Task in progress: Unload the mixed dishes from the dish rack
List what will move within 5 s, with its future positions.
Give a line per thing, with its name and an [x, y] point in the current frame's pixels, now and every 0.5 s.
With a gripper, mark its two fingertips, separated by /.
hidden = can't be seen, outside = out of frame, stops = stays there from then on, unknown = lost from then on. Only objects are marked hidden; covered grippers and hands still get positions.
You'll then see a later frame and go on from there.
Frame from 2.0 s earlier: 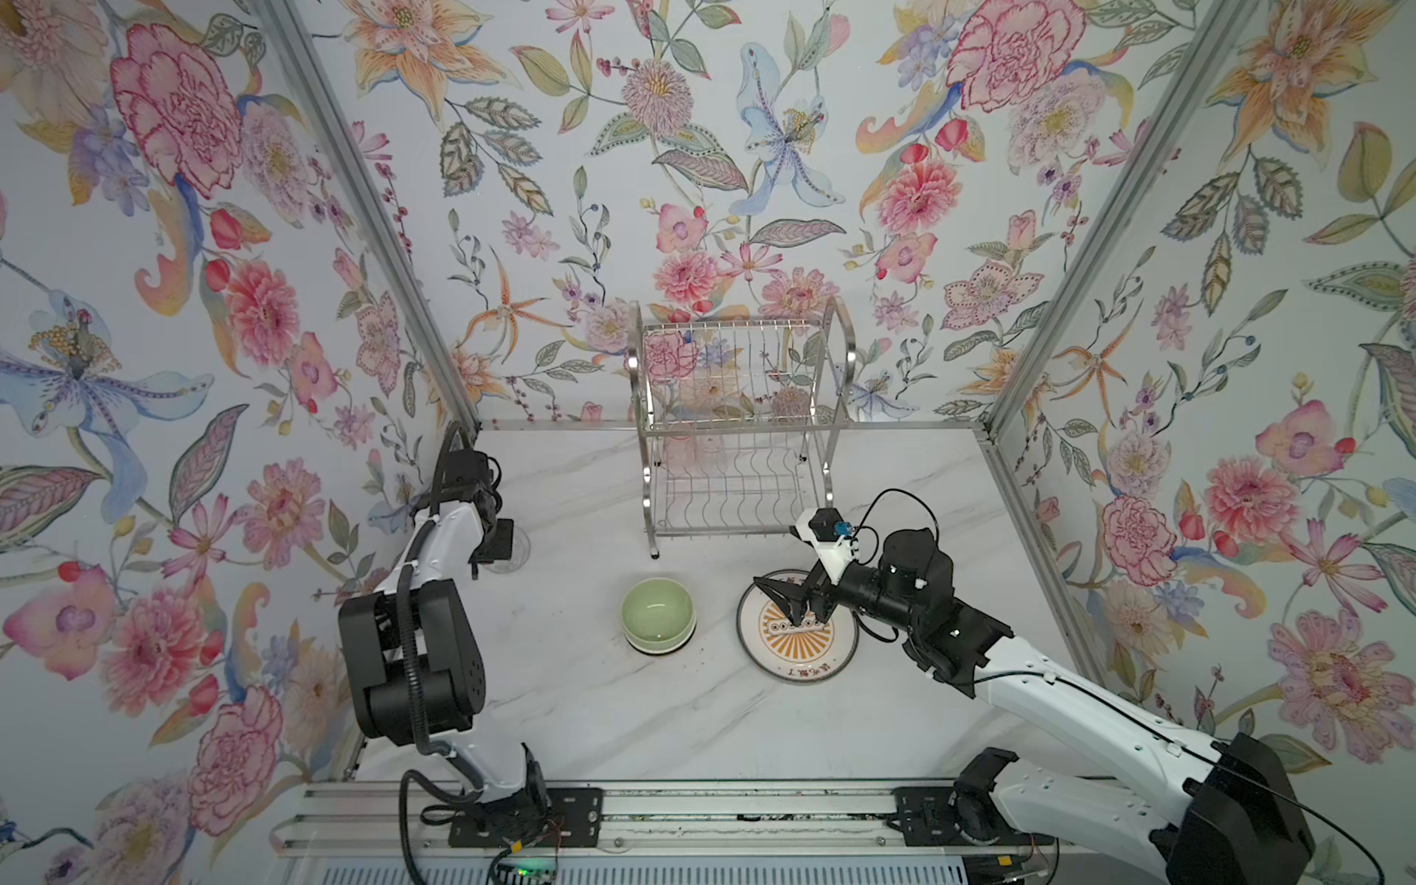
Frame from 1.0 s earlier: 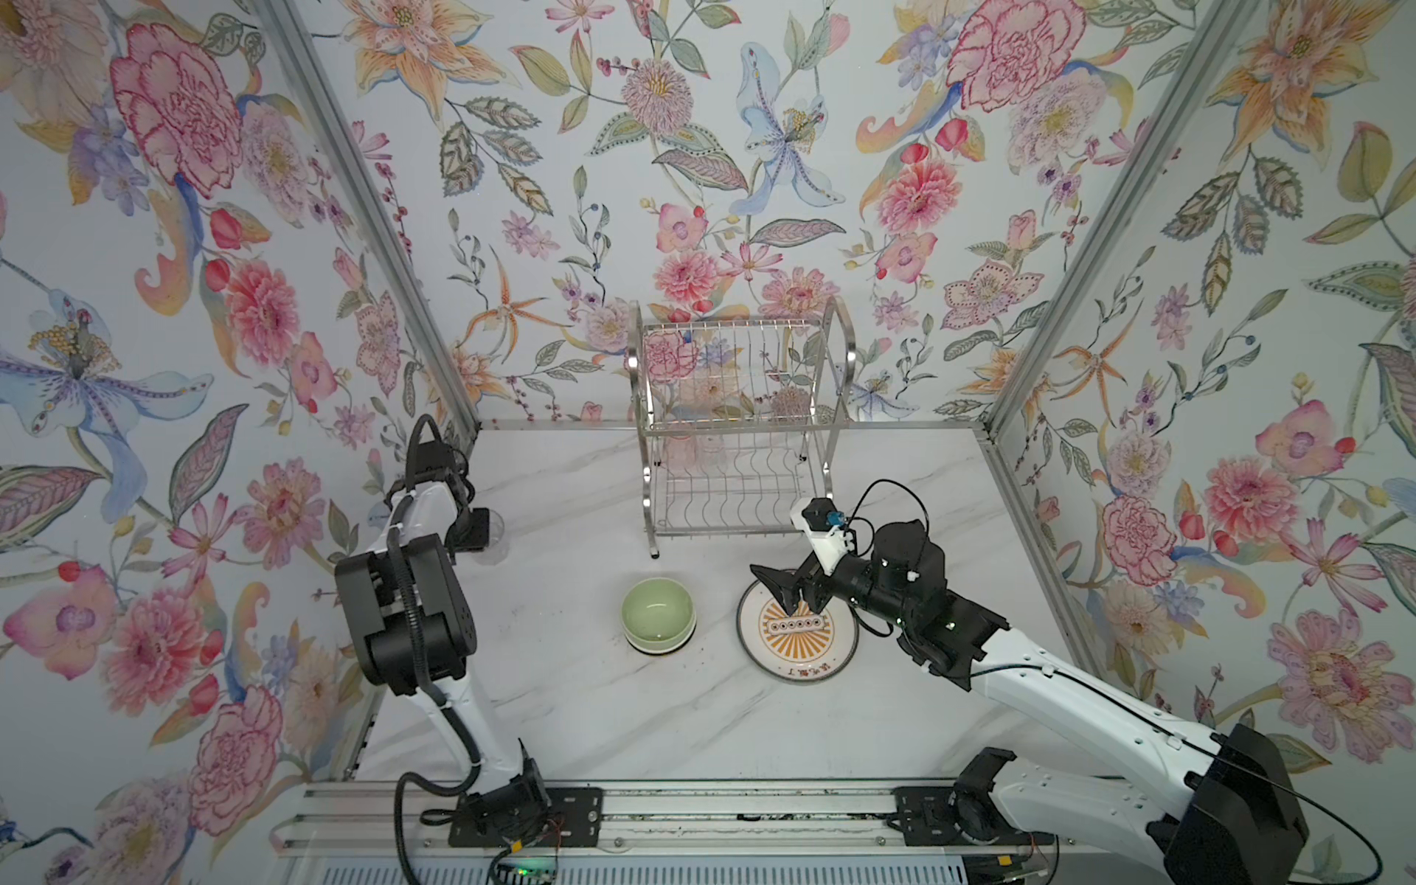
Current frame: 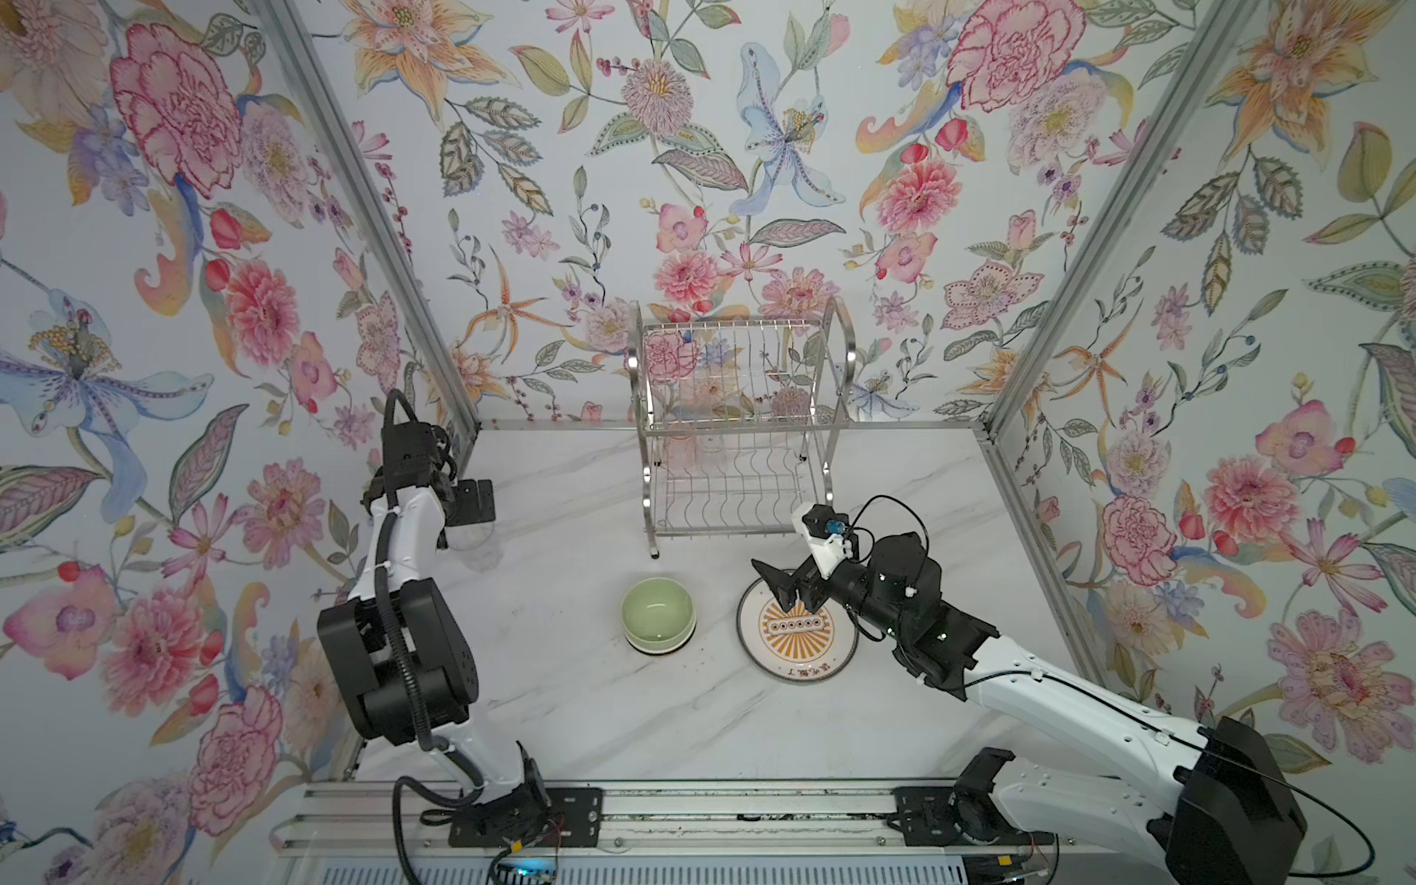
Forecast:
robot's left gripper: [421, 514]/[482, 505] [439, 483]/[505, 479] [522, 486]/[581, 503] [596, 505]/[647, 540] [610, 511]/[659, 546] [607, 509]/[657, 546] [607, 515]/[656, 553] stops
robot's right gripper: [753, 561]/[796, 518] [749, 560]/[792, 516] [733, 559]/[770, 513] [725, 513]/[761, 474] [711, 487]/[744, 452] [698, 474]/[728, 437] stops

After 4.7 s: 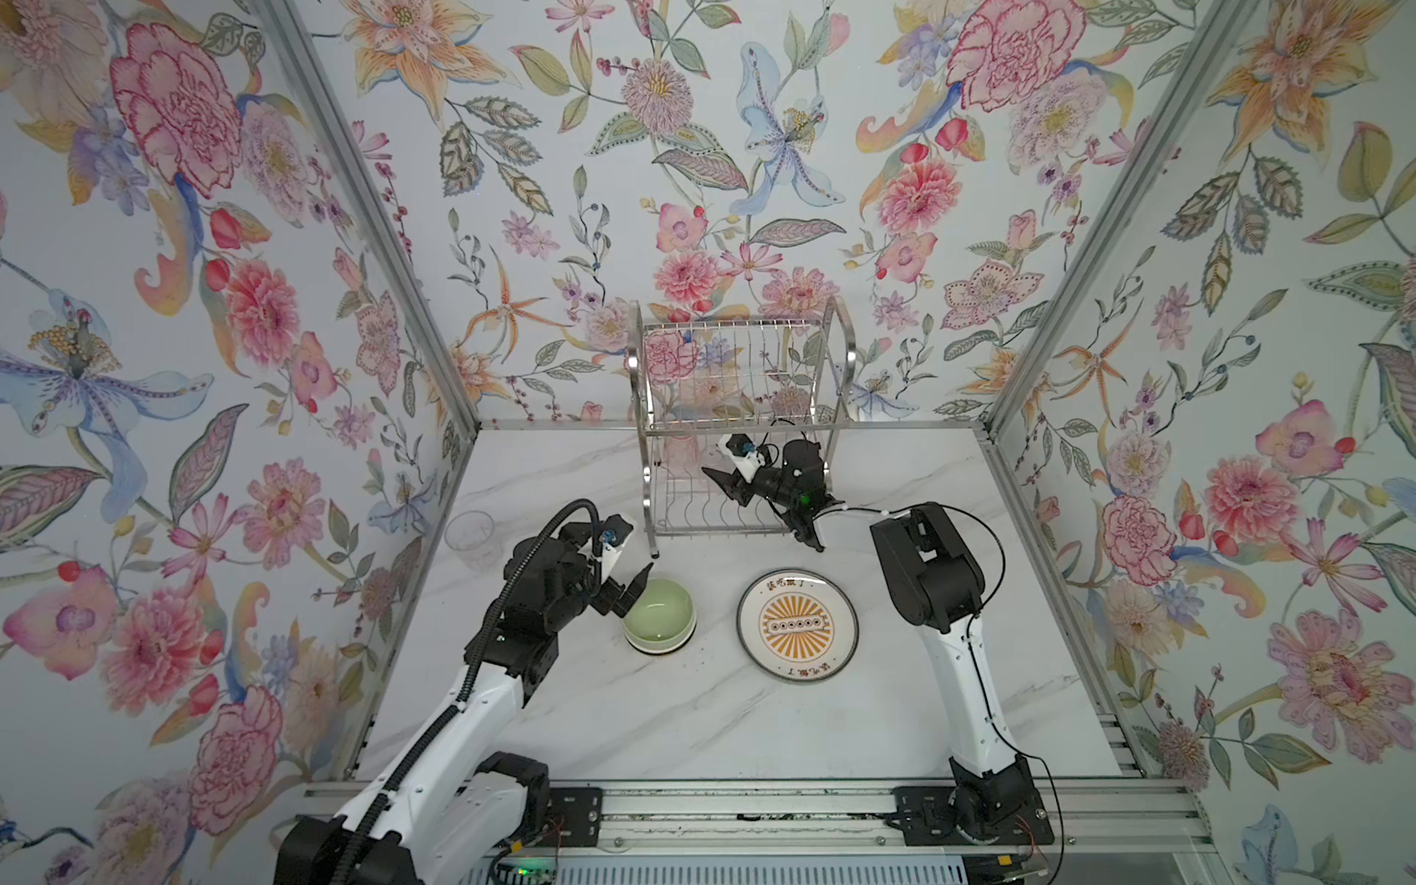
small clear glass: [717, 458] [717, 458] [717, 458] [726, 464] [738, 473] [750, 482] [756, 494] [759, 513] [761, 524] stops
robot's left gripper: [604, 526]/[651, 565] [606, 521]/[652, 561] [605, 522]/[651, 562] [603, 519]/[650, 559] [596, 511]/[648, 550] [597, 505]/[652, 545] [660, 516]/[704, 562] [700, 513]/[735, 553] [734, 495]/[758, 525] [751, 496]/[766, 515] [757, 498]/[761, 502]
robot's right gripper: [703, 468]/[717, 446] [697, 470]/[717, 437] [697, 467]/[709, 445] [705, 479]/[718, 459] [712, 482]/[725, 460] [725, 503]/[737, 479] [750, 480]/[758, 478] [765, 482]/[769, 491] stops

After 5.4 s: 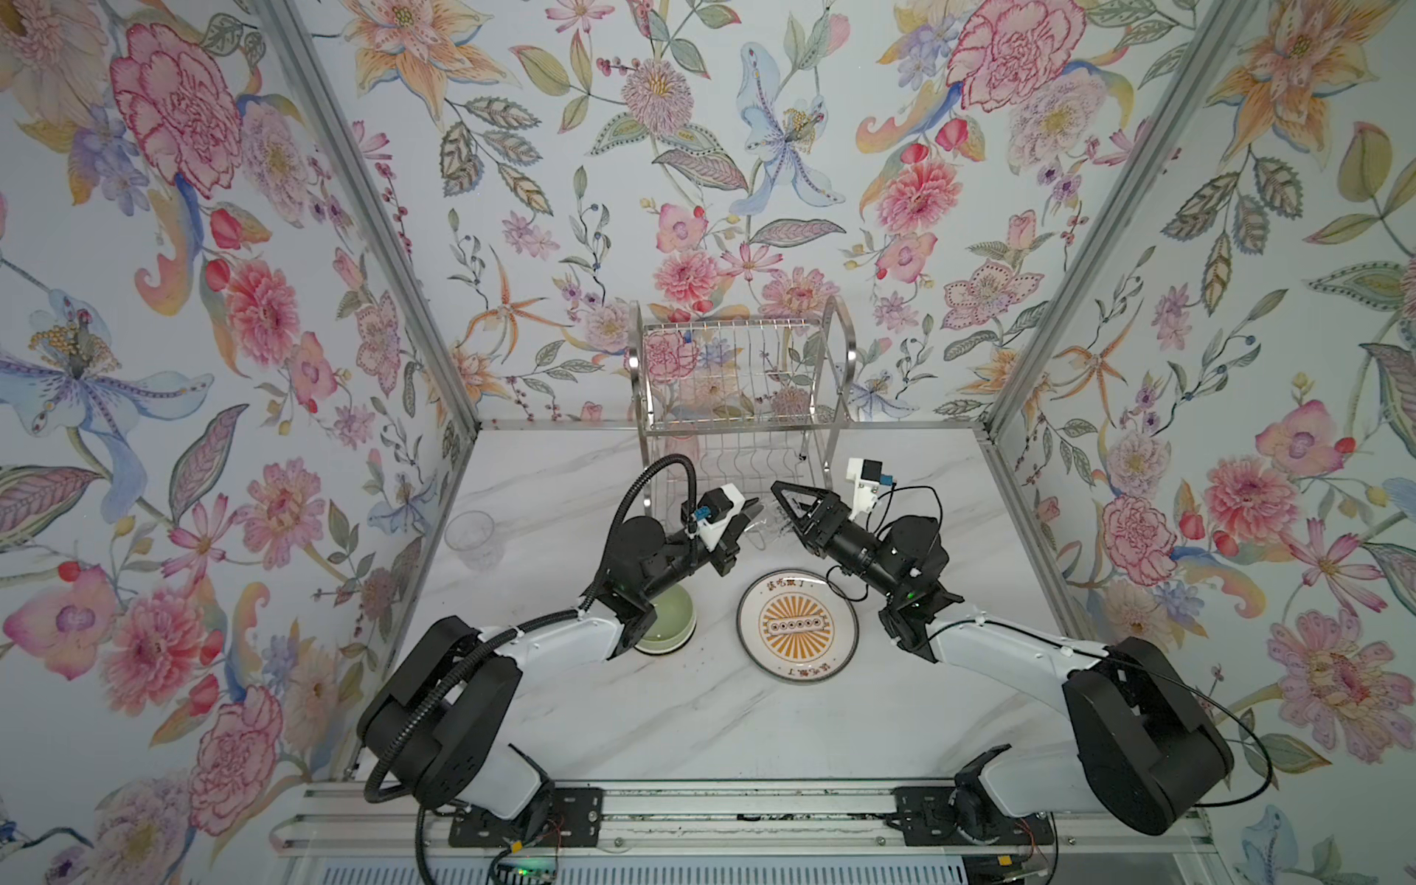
small clear glass: [759, 527] [721, 518] [662, 471] [576, 464] [551, 510] [548, 533] stops
robot's left gripper: [759, 501]/[762, 506] [721, 493]/[726, 497] [643, 460]/[649, 463] [551, 461]/[557, 462] [540, 525]/[545, 526] [537, 540]/[542, 541] [524, 541]/[529, 542] [507, 531]/[547, 535] [499, 502]/[547, 504] [495, 463]/[555, 464] [542, 490]/[601, 509]
robot's right gripper: [774, 485]/[781, 502] [776, 515]/[806, 492] [753, 563]/[789, 515] [747, 578]/[782, 525] [746, 579]/[781, 527] [746, 580]/[781, 528] [747, 579]/[783, 527] [745, 583]/[781, 530] [744, 581]/[781, 529] [732, 579]/[767, 529] [711, 543]/[746, 495]

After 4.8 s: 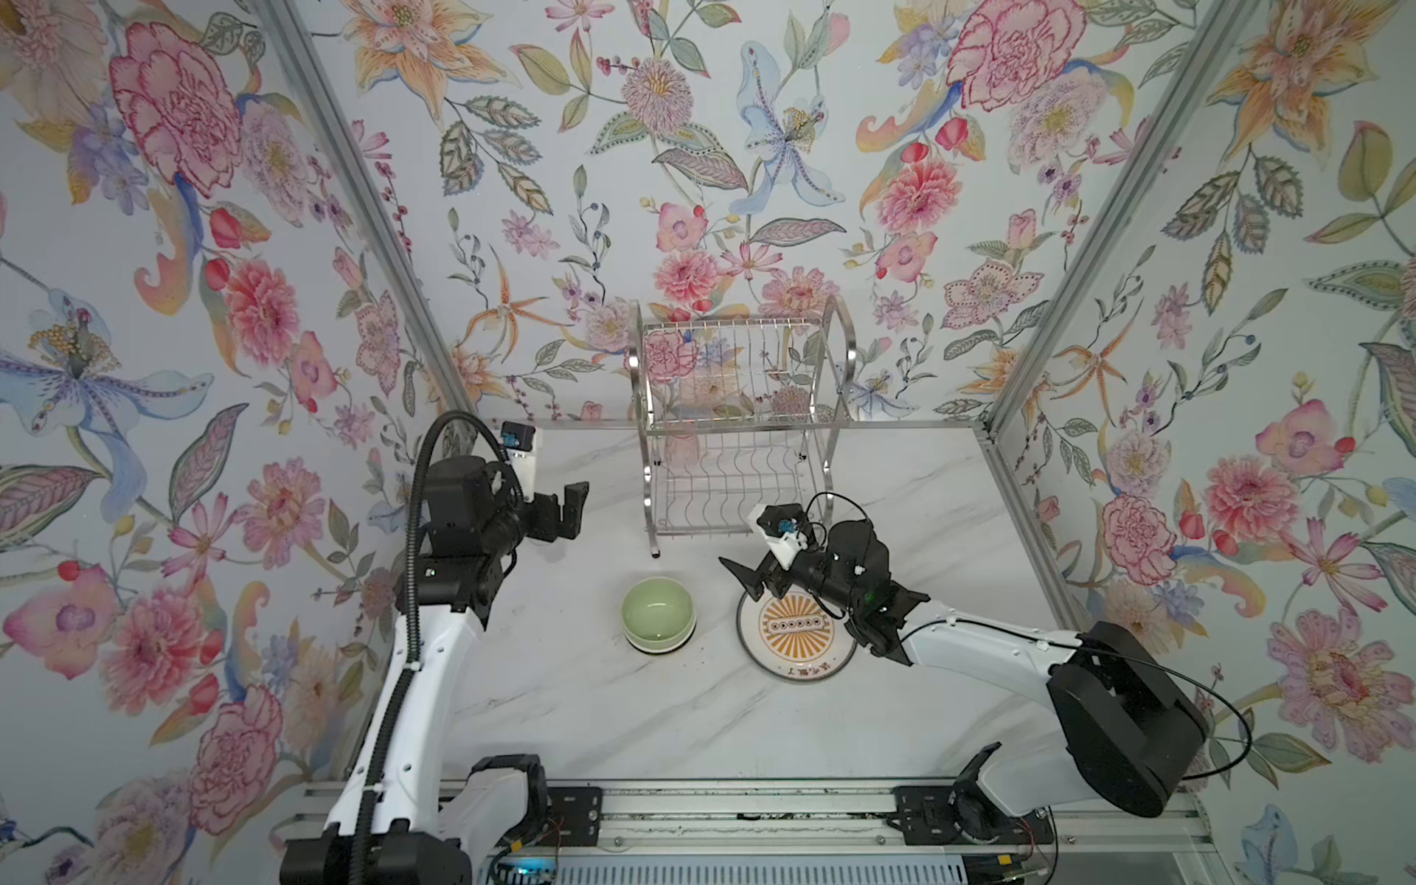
robot's left gripper: [526, 474]/[587, 486] [552, 504]/[610, 531] [575, 523]/[630, 558] [584, 523]/[637, 560] [589, 526]/[640, 563] [590, 530]/[640, 567] [582, 530]/[634, 567] stops
robot's right gripper: [721, 559]/[756, 511] [702, 529]/[735, 484] [692, 494]/[724, 453] [679, 478]/[708, 438] [678, 462]/[706, 424] [671, 459]/[697, 420] [663, 465]/[684, 424] [661, 464]/[683, 426] [659, 457]/[682, 420] [660, 466]/[676, 436] [661, 465]/[679, 434]

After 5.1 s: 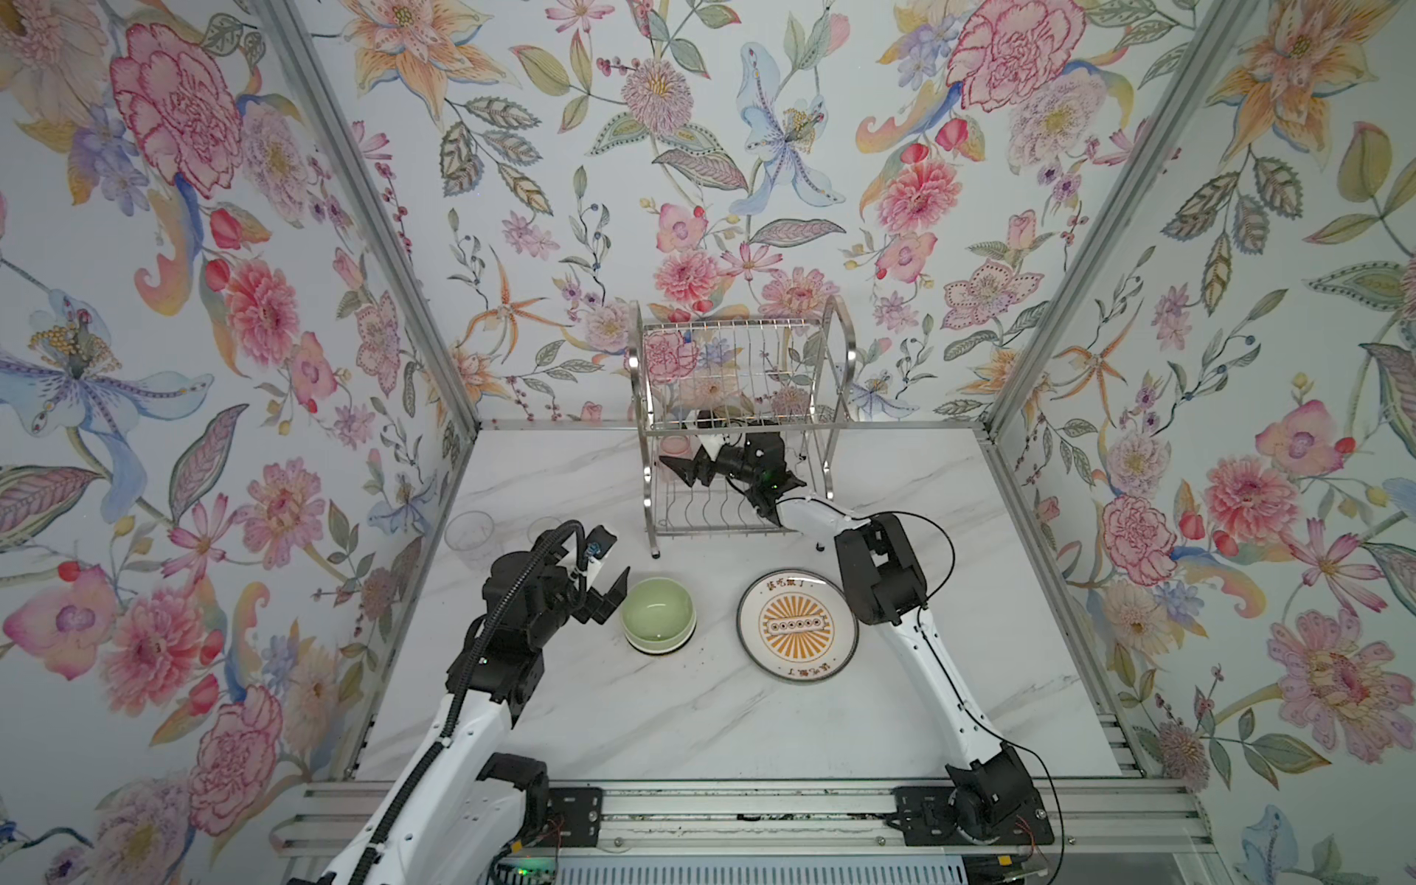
pink translucent cup: [679, 454] [678, 454] [677, 454] [679, 456] [686, 463] [695, 473] [718, 482] [748, 488] [753, 506] [761, 522] [765, 529]
robot's left gripper: [578, 529]/[627, 569] [579, 526]/[628, 566] [578, 525]/[628, 564] [577, 522]/[627, 561] [574, 516]/[627, 554] [571, 512]/[627, 550] [573, 512]/[630, 550] [631, 516]/[676, 558] [696, 526]/[724, 555] [725, 518]/[747, 542] [748, 513]/[758, 524]
robot's right gripper: [659, 456]/[678, 425] [660, 457]/[676, 428] [660, 460]/[674, 437] [663, 466]/[676, 443] [671, 473]/[683, 448] [678, 489]/[692, 460] [688, 506]/[703, 474] [732, 501]/[749, 483] [757, 489]/[766, 495] [769, 497]/[775, 508] [771, 501]/[776, 514]

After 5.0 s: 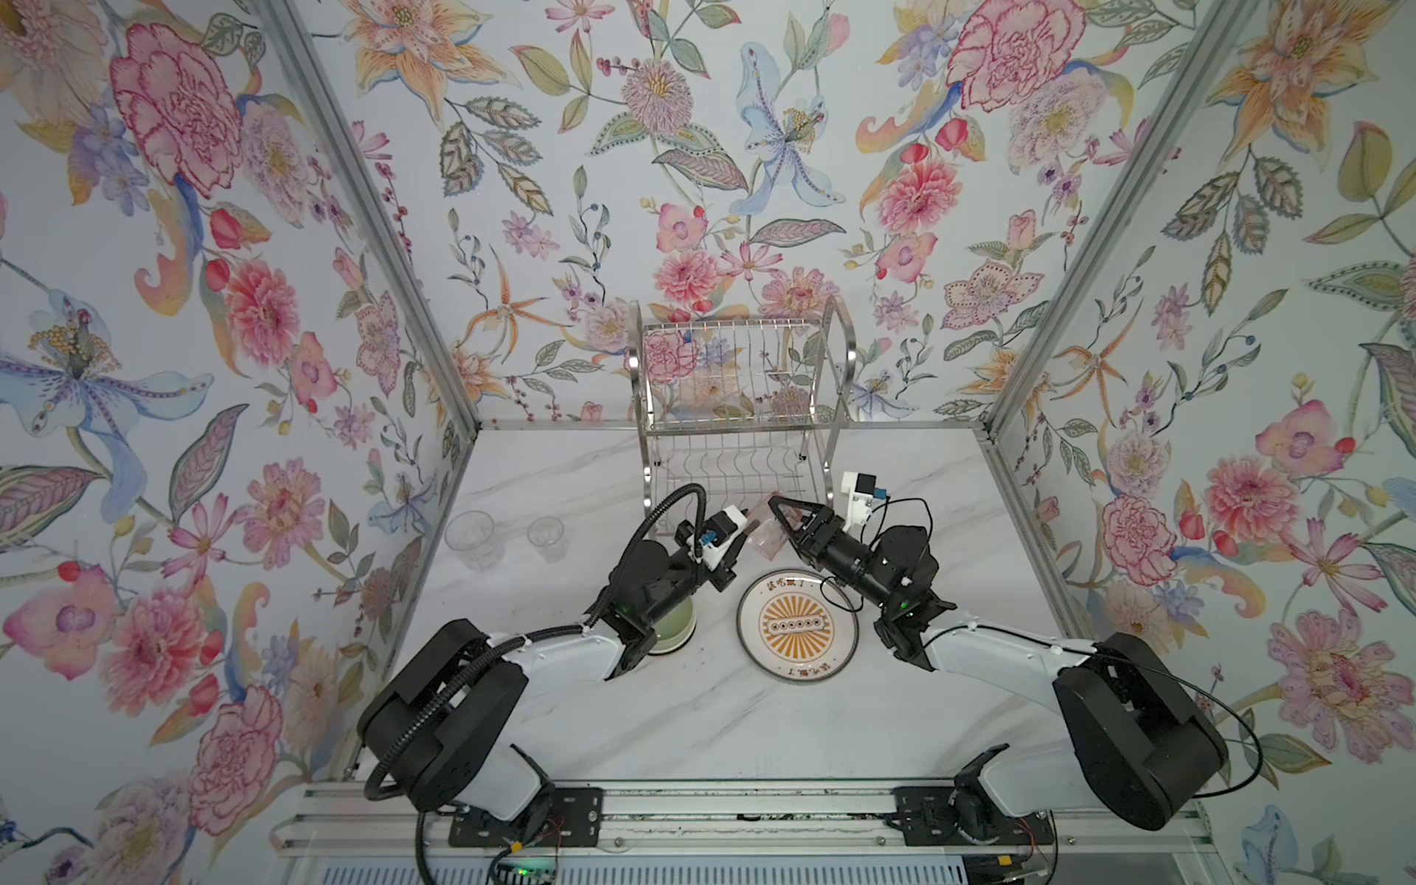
pink translucent cup: [765, 529] [768, 529] [768, 531] [688, 500] [609, 469] [594, 471] [596, 481] [597, 491] [596, 500] stops
robot's left gripper: [748, 513]/[758, 524] [749, 509]/[753, 513] [752, 511]/[755, 515] [709, 504]/[713, 507] [587, 475]/[592, 477] [556, 473]/[561, 474] [576, 481]/[579, 481] [580, 491]/[584, 492] [577, 503]/[580, 504] [571, 501]/[589, 506] [558, 473]/[596, 481]
robot's right gripper: [771, 501]/[776, 514] [775, 498]/[776, 513] [777, 497]/[783, 512] [782, 524]/[821, 495] [743, 583]/[779, 527] [731, 562]/[769, 507] [735, 565]/[773, 512] [746, 560]/[786, 509] [752, 561]/[792, 511] [760, 563]/[803, 514] [773, 564]/[818, 516]

